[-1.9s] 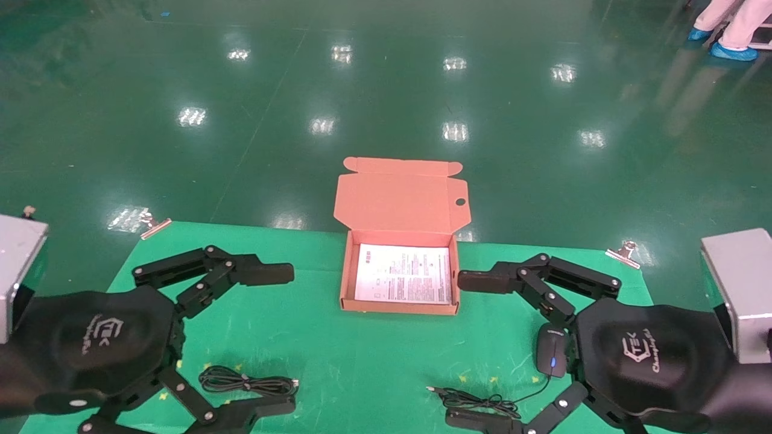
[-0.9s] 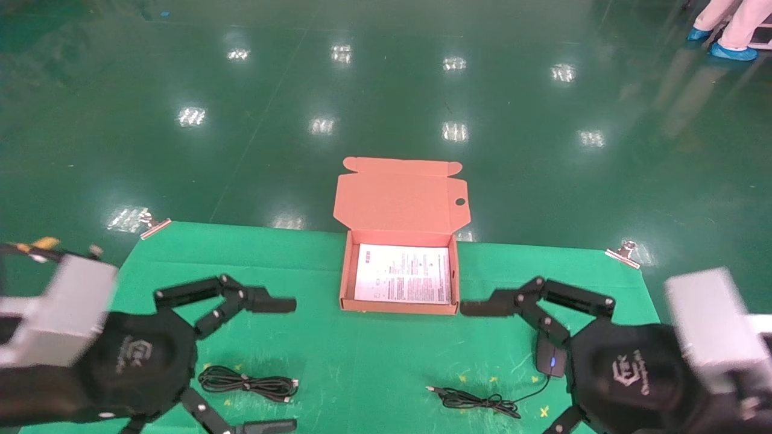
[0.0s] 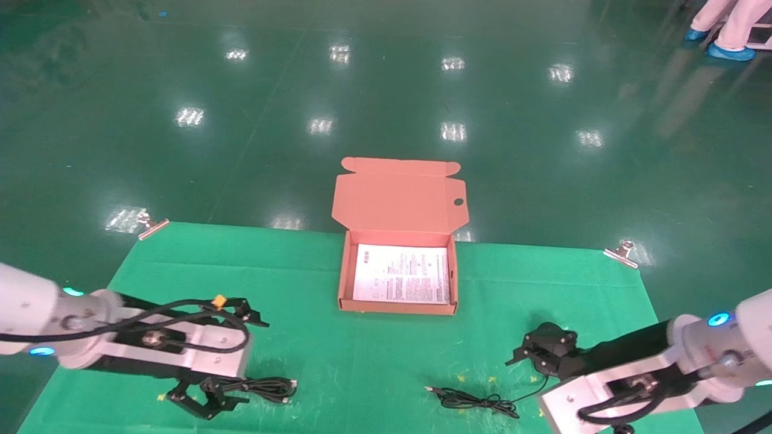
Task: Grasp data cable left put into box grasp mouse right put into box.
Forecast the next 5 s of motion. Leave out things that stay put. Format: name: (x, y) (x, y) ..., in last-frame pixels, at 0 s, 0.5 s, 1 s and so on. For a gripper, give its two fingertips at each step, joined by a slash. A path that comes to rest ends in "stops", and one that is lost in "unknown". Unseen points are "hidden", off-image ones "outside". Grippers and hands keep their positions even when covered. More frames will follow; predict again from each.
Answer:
black coiled data cable: (249, 383) (249, 383) (249, 383) (249, 383) (249, 383) (249, 383) (251, 380) (242, 366) (238, 280) (251, 171) (261, 117)
black wired mouse: (551, 350) (551, 350) (551, 350) (551, 350) (551, 350) (551, 350) (551, 350) (553, 346) (542, 289) (480, 166) (433, 137)
robot's left gripper: (242, 406)/(261, 348) (230, 421)/(248, 368) (238, 418)/(247, 369) (239, 412)/(243, 365) (241, 407)/(244, 367) (244, 400)/(245, 375) (245, 393)/(246, 383) (238, 377)/(239, 371) (228, 291)/(229, 284) (241, 185)/(241, 178) (254, 114)/(252, 107)
robot's right gripper: outside/(517, 376) outside/(520, 383) outside/(500, 386) (503, 428)/(489, 379) (500, 425)/(488, 381) (496, 417)/(488, 388) (493, 408)/(490, 396) (498, 390)/(497, 386) (522, 259)/(522, 255) (480, 119)/(481, 114) (435, 63)/(435, 58)

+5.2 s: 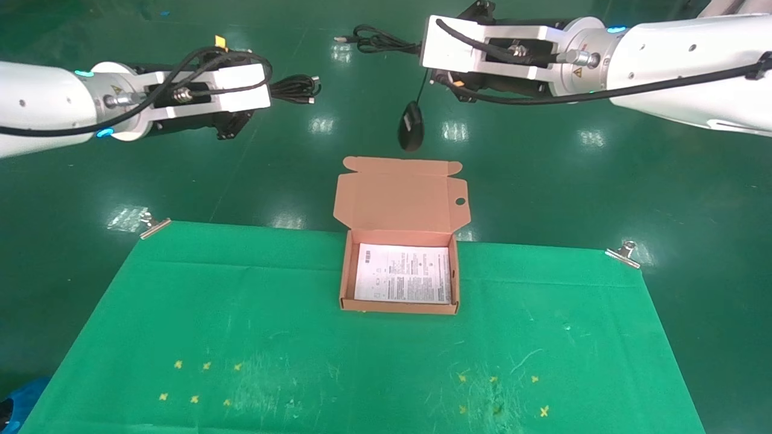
black coiled data cable: (265, 93) (262, 136) (237, 175) (214, 199) (214, 199) (214, 199) (221, 200) (266, 207) (330, 215) (378, 236) (399, 250)
black wired mouse: (411, 127) (421, 169) (391, 199) (382, 234) (365, 270) (382, 277) (385, 280) (388, 283) stops
robot's left gripper: (255, 103)/(254, 96) (252, 136)/(251, 129) (229, 185)/(228, 178) (204, 206)/(203, 199) (200, 209)/(199, 203) (200, 209)/(199, 203) (207, 210)/(207, 204) (257, 217)/(257, 211) (329, 222)/(329, 216) (377, 240)/(377, 234) (389, 251)/(389, 246)
robot's right gripper: (425, 54)/(426, 49) (417, 83)/(417, 78) (393, 141)/(394, 137) (374, 186)/(374, 182) (370, 221)/(370, 218) (401, 249)/(401, 246) (406, 252)/(406, 247) (434, 227)/(438, 209) (492, 208)/(502, 171) (531, 220)/(545, 174) (542, 226)/(557, 178)

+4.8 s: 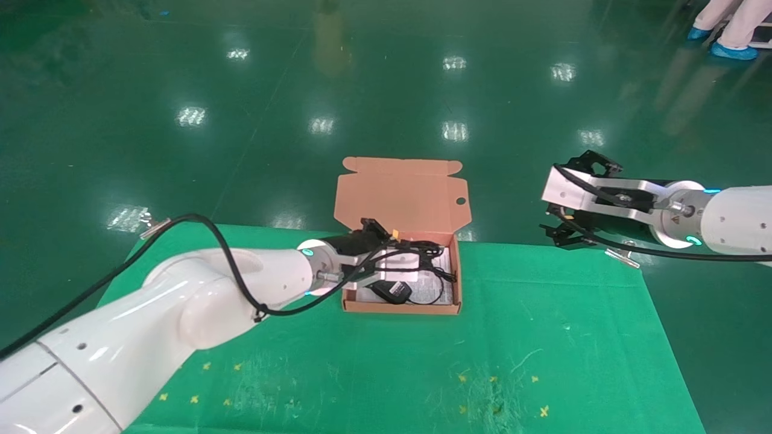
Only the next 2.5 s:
robot's left gripper: (387, 250)/(387, 244) (389, 251)/(390, 244) (387, 250)/(387, 235) (356, 172)/(351, 140) (332, 194)/(316, 153) (336, 250)/(314, 211)
robot's right gripper: (541, 224)/(556, 177) (541, 228)/(556, 181) (542, 224)/(557, 177) (551, 165)/(572, 113) (533, 197)/(556, 148) (495, 260)/(517, 213)

